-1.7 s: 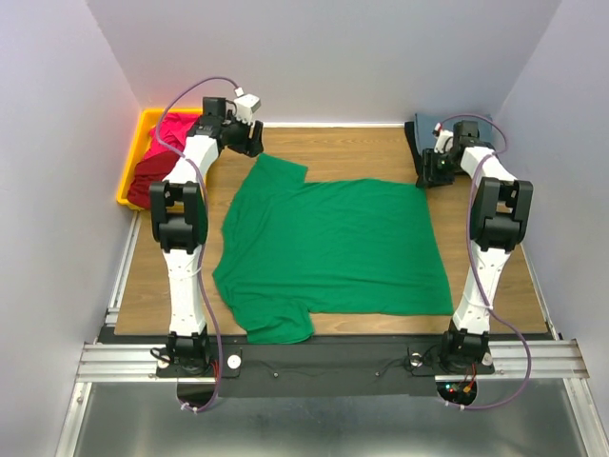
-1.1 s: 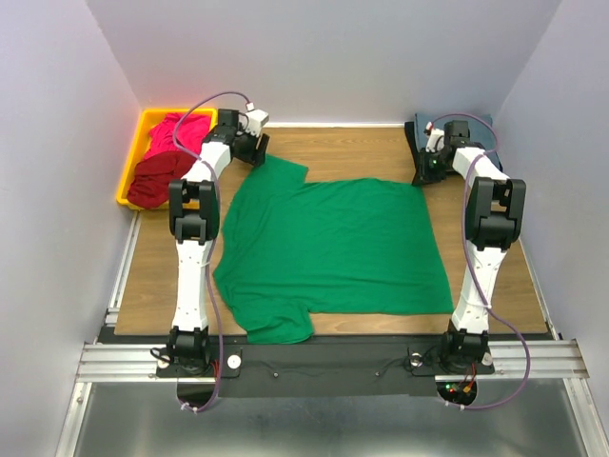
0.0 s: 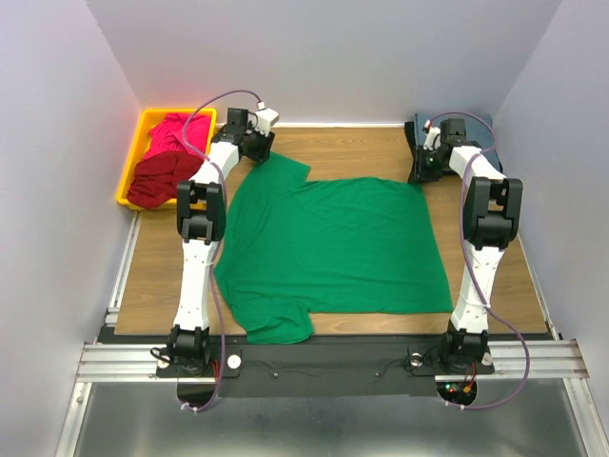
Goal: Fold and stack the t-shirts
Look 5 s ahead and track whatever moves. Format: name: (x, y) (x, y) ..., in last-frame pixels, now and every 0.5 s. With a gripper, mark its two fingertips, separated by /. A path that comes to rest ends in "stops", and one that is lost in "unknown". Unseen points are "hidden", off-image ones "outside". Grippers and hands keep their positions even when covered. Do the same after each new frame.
green t-shirt: (325, 247) (326, 247) (326, 247) (326, 247) (326, 243) (326, 242) (326, 248) (327, 258) stops
left gripper: (260, 162)/(267, 159) (260, 161)/(267, 159) (261, 161)/(267, 158) (261, 161)/(266, 159) (258, 150)/(262, 148) (249, 158)/(253, 157) (239, 186)/(243, 185) (232, 230)/(236, 229) (233, 237)/(246, 233) (239, 234)/(253, 232) (244, 235)/(256, 234)
right gripper: (408, 183)/(419, 183) (413, 183)/(421, 183) (417, 183)/(424, 184) (419, 182)/(424, 183) (421, 174)/(425, 175) (424, 176)/(427, 177) (431, 187)/(435, 188) (431, 208)/(435, 209) (431, 211)/(440, 213) (423, 217)/(435, 218) (420, 222)/(430, 222)

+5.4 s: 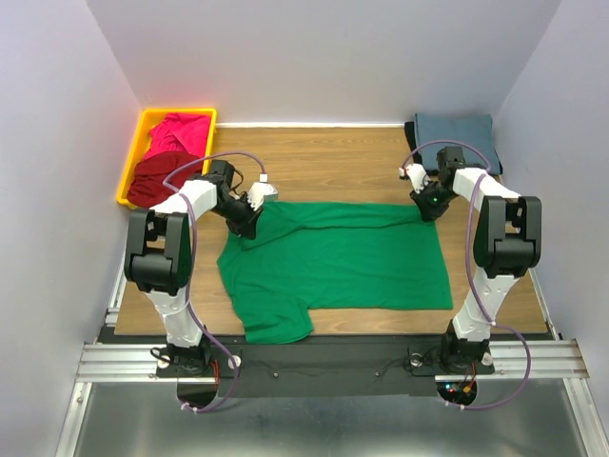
left gripper: (246, 238)/(255, 238) (250, 257)/(264, 256) (236, 256)/(253, 254) (234, 254)/(253, 252) (232, 257)/(251, 256) (237, 268)/(255, 266) (237, 268)/(253, 266) (238, 268)/(251, 266) (242, 271)/(255, 269) (232, 232)/(249, 227) (232, 210)/(246, 209)
right gripper: (423, 220)/(431, 221) (403, 206)/(416, 207) (334, 214)/(350, 213) (296, 228)/(309, 226) (292, 234)/(304, 232) (300, 239)/(308, 238) (301, 240)/(309, 239) (302, 241)/(309, 240) (306, 249)/(313, 248) (353, 211)/(367, 212) (417, 210)/(429, 213)

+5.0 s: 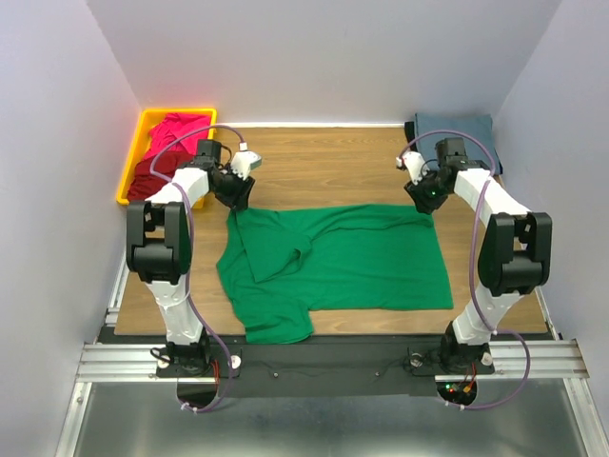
left gripper: (232, 209)/(245, 208) (235, 212)/(246, 211) (233, 208)/(239, 208) (231, 208)/(237, 208) (254, 228)/(263, 228) (277, 249)/(289, 248) (289, 257)/(297, 255) (286, 260)/(294, 258) (281, 262)/(294, 262) (274, 240)/(290, 242) (275, 241)/(290, 244)
right gripper: (418, 210)/(429, 213) (421, 220)/(431, 223) (428, 224)/(436, 226) (430, 243)/(442, 247) (423, 230)/(433, 232) (415, 217)/(425, 217) (413, 211)/(422, 210) (416, 211)/(424, 210) (415, 214)/(424, 214) (397, 228)/(410, 230) (383, 233)/(397, 235)

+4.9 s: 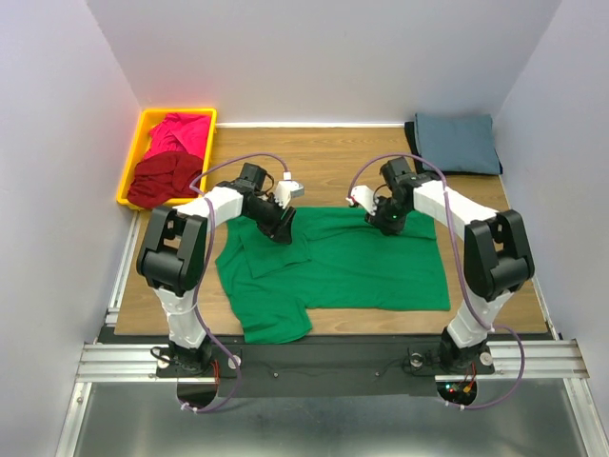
green t-shirt: (326, 263) (326, 263) (326, 263) (326, 263) (326, 263) (326, 263) (326, 263) (326, 263) (326, 264) (327, 256) (330, 236)
left gripper: (275, 241)/(290, 244) (273, 240)/(288, 243) (272, 240)/(287, 243) (269, 239)/(284, 241) (261, 235)/(275, 236) (260, 235)/(274, 236) (249, 226)/(263, 227) (235, 215)/(251, 214) (236, 215)/(251, 215) (237, 209)/(250, 209) (240, 192)/(246, 192)
right gripper: (383, 232)/(397, 234) (386, 236)/(398, 237) (395, 233)/(406, 235) (397, 237)/(409, 238) (408, 215)/(419, 219) (421, 233)/(429, 232) (431, 228)/(440, 229) (431, 227)/(441, 226) (430, 235)/(438, 233) (427, 212)/(435, 211) (427, 195)/(434, 194)

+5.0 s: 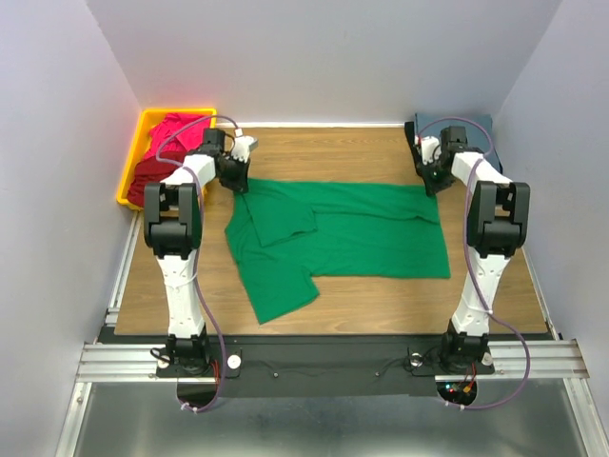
green t-shirt: (330, 236) (332, 224) (332, 224) (332, 224) (332, 224) (332, 224) (332, 225) (332, 225) (332, 225) (332, 220) (332, 219)
left gripper: (240, 192)/(246, 192) (239, 181)/(253, 182) (226, 239)/(243, 235) (229, 256)/(246, 252) (231, 260)/(247, 255) (238, 268)/(252, 264) (235, 266)/(243, 264) (232, 252)/(240, 251) (231, 237)/(239, 237) (238, 222)/(246, 222) (233, 225)/(246, 225)
right gripper: (427, 195)/(434, 194) (424, 196)/(437, 192) (439, 241)/(451, 246) (438, 271)/(450, 275) (437, 266)/(448, 270) (440, 263)/(449, 267) (441, 261)/(450, 264) (446, 248)/(454, 251) (447, 233)/(455, 235) (435, 215)/(443, 216) (430, 216)/(440, 219)

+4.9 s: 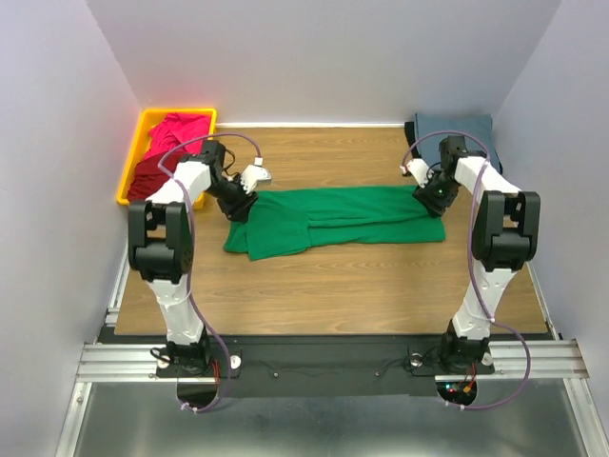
green t-shirt: (332, 219) (332, 219) (332, 222) (333, 233) (335, 240) (336, 247) stops
left gripper: (233, 221)/(246, 222) (230, 240)/(243, 240) (229, 247)/(238, 247) (228, 261)/(239, 260) (227, 275)/(242, 272) (225, 289)/(245, 285) (229, 296)/(255, 292) (233, 301)/(261, 300) (234, 300)/(257, 300) (236, 291)/(253, 291) (238, 287)/(252, 287)
right gripper: (430, 212)/(441, 216) (427, 233)/(438, 232) (433, 239)/(442, 240) (413, 251)/(423, 251) (370, 261)/(383, 258) (327, 271)/(344, 264) (311, 279)/(327, 270) (307, 281)/(319, 275) (306, 280)/(315, 276) stops

